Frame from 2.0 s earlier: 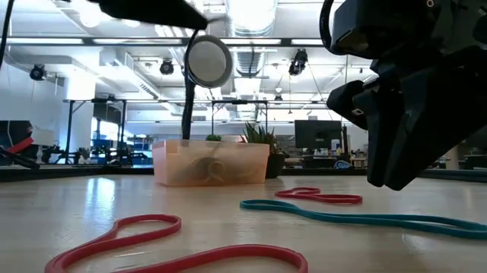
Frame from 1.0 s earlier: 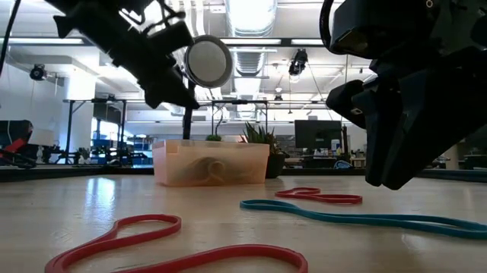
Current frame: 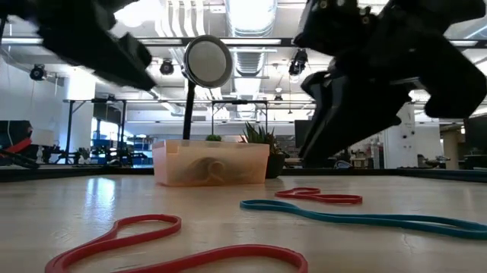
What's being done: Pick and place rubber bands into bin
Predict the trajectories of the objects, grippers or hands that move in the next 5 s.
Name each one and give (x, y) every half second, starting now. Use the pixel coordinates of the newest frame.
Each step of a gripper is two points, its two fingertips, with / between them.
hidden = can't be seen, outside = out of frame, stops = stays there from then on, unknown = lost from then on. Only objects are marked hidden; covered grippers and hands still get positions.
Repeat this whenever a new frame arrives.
red rubber band: (317, 196) (317, 196) (317, 196) (319, 196) (315, 188) (305, 170) (294, 151) (267, 120) (231, 98) (231, 129) (229, 150)
robot's left gripper: (154, 84)/(146, 79) (145, 119)/(132, 116) (146, 115)/(133, 112) (146, 113)/(133, 109) (148, 111)/(135, 106) (148, 111)/(135, 106) (147, 111)/(134, 107) (147, 111)/(135, 106) (151, 102)/(139, 97) stops
robot's right gripper: (310, 162)/(306, 159) (305, 181)/(302, 180) (314, 193)/(309, 191) (323, 199)/(318, 198) (332, 208)/(327, 205) (342, 212)/(342, 212) (313, 143)/(313, 143) (261, 60)/(261, 60) (230, 48)/(230, 48) (235, 88)/(235, 88) (239, 114)/(239, 114)

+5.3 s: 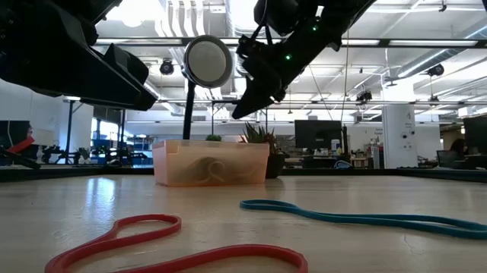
red rubber band: (171, 250) (171, 250) (171, 250) (171, 250) (171, 250) (173, 247) (176, 241) (185, 239) (197, 223) (198, 151) (207, 95)
robot's left gripper: (151, 103)/(138, 98) (150, 106)/(137, 101) (138, 137)/(116, 134) (119, 192)/(84, 200) (130, 195)/(88, 203) (126, 234)/(87, 245) (120, 227)/(94, 233) (125, 224)/(124, 225) (171, 171)/(171, 171) (187, 89)/(187, 89) (194, 28)/(194, 28)
robot's right gripper: (234, 117)/(235, 117) (244, 120)/(243, 126) (302, 116)/(286, 127) (340, 121)/(318, 131) (355, 141)/(332, 150) (356, 144)/(334, 152) (357, 145)/(334, 153) (357, 144)/(335, 153) (358, 145)/(335, 153) (362, 150)/(339, 157) (363, 152)/(340, 159)

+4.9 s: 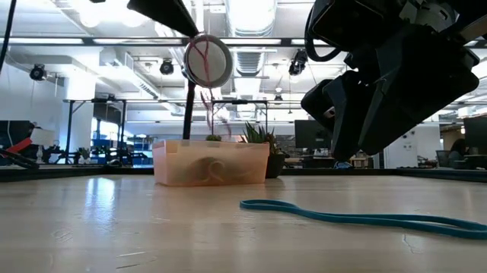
red rubber band: (210, 89) (196, 116) (182, 142) (182, 153) (185, 161) (187, 167) stops
robot's left gripper: (195, 35)/(195, 35) (190, 36)/(190, 36) (174, 102)/(174, 102) (172, 119)/(171, 120) (178, 98)/(176, 98) outside outside outside outside outside outside
robot's right gripper: (363, 152)/(340, 159) (359, 151)/(337, 158) (359, 151)/(337, 158) (358, 151)/(336, 158) (327, 151)/(312, 155) (305, 141)/(293, 144) (305, 133)/(293, 138) (305, 134)/(293, 138) (305, 133)/(293, 138) (305, 133)/(293, 138) (287, 106)/(277, 115)

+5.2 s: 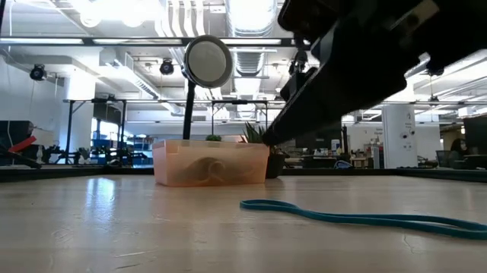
red rubber band: (228, 161) (228, 161) (228, 161) (228, 161) (228, 161) (228, 161) (228, 161) (228, 161) (228, 161) (228, 161) (239, 162)
teal rubber band: (365, 218) (365, 218) (365, 218) (365, 218) (352, 209) (304, 165) (247, 107) (230, 103) (224, 139) (220, 165) (229, 168)
robot's right gripper: (279, 129)/(268, 138) (275, 191)/(262, 190) (270, 256)/(260, 236) (279, 247)/(276, 239) (280, 229)/(280, 229) (271, 125)/(271, 125) (250, 56)/(250, 56) (229, 59)/(229, 59) (214, 105)/(214, 105) (232, 145)/(232, 145) (250, 158)/(250, 158)

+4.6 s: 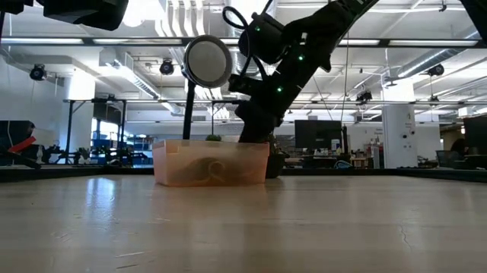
red rubber band: (228, 161) (242, 162) (285, 162) (298, 161) stops
red rubber band: (187, 167) (198, 167) (234, 169) (243, 170) stops
teal rubber band: (220, 168) (231, 168) (271, 169) (281, 169) stops
translucent orange plastic bin: (211, 163) (222, 163) (262, 164) (271, 164) stops
robot's left gripper: outside outside outside outside outside outside outside (184, 1)/outside (133, 26)/(128, 23) (118, 39)/(113, 36) (120, 45)/(116, 43)
robot's right gripper: (237, 149)/(237, 149) (255, 157)/(256, 157) (307, 156)/(307, 156) (301, 151)/(300, 150) (294, 130)/(291, 129) (277, 36)/(271, 40) outside outside (378, 31)/(371, 39) (385, 49)/(377, 56) (389, 60)/(380, 65)

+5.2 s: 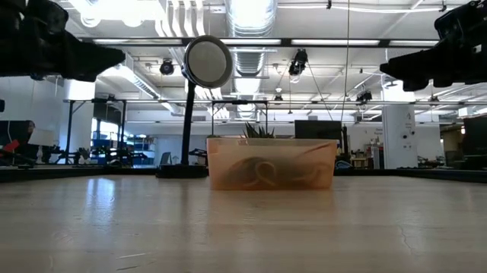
robot's left gripper: (124, 61)/(121, 60) (125, 82)/(121, 82) (121, 69)/(117, 68) (121, 69)/(116, 68) (121, 73)/(117, 72) stops
robot's right gripper: (388, 64)/(380, 69) (384, 82)/(376, 84) (382, 82)/(375, 84) (381, 66)/(376, 69) (381, 69)/(376, 72) (380, 73)/(375, 75) (378, 98)/(372, 99) (387, 52)/(380, 55) (379, 57)/(376, 59) (379, 65)/(376, 67) (379, 63)/(376, 67)

